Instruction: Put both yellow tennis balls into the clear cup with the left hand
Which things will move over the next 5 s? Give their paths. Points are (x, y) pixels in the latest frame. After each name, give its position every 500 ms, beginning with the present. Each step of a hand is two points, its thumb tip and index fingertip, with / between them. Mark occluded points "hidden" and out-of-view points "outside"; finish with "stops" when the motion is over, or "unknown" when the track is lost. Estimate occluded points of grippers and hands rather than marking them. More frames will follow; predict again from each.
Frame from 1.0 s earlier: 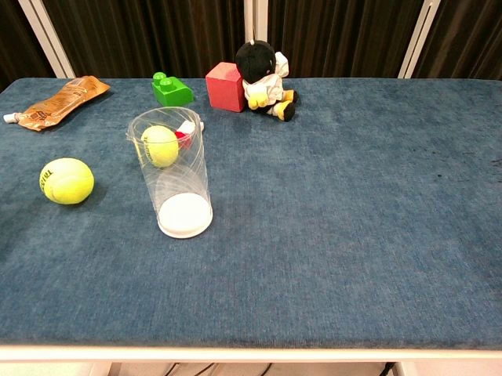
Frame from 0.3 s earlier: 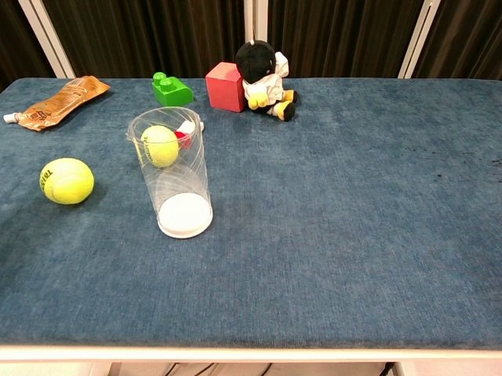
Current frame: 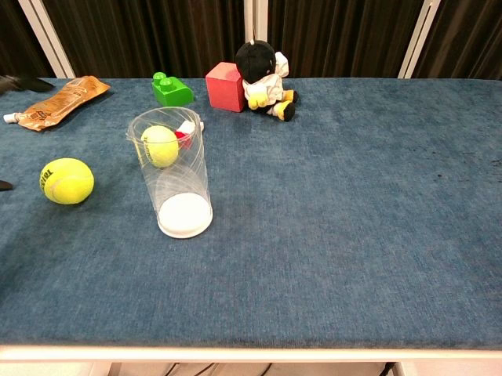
yellow tennis ball: (67, 181) (67, 181) (64, 183) (42, 122) (38, 61) (107, 62) (156, 74) (160, 96) (177, 202) (182, 198) (181, 200)
clear plastic cup: (173, 172) (173, 172) (173, 172) (173, 172) (173, 172) (173, 172) (173, 172) (173, 172) (163, 174) (175, 169) (173, 171)
left robot hand: (13, 186)/(54, 87) (64, 198)/(101, 125) (68, 206)/(90, 171) (53, 149)/(69, 106) (51, 95)/(71, 42) (119, 97)/(142, 41) (167, 105)/(187, 57) (170, 125)/(188, 78) (166, 118)/(199, 48) (143, 39)/(169, 0) (135, 120)/(166, 78)

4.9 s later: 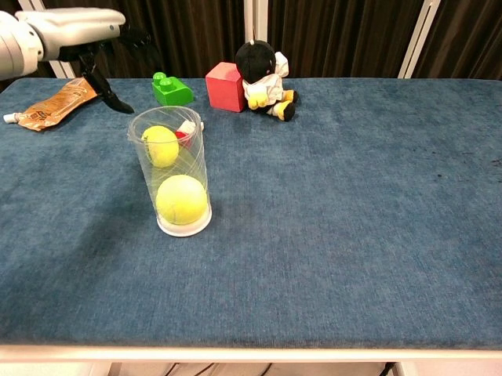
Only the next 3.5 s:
yellow tennis ball: (159, 146) (159, 146) (159, 146) (162, 145) (133, 80) (118, 62) (150, 101) (174, 163)
left robot hand: (133, 111)/(162, 70) (140, 154)/(184, 110) (149, 166)/(180, 129) (152, 164)/(180, 130) (126, 103)/(149, 56) (110, 88)/(137, 34) (140, 128)/(170, 78) (140, 129)/(197, 43)

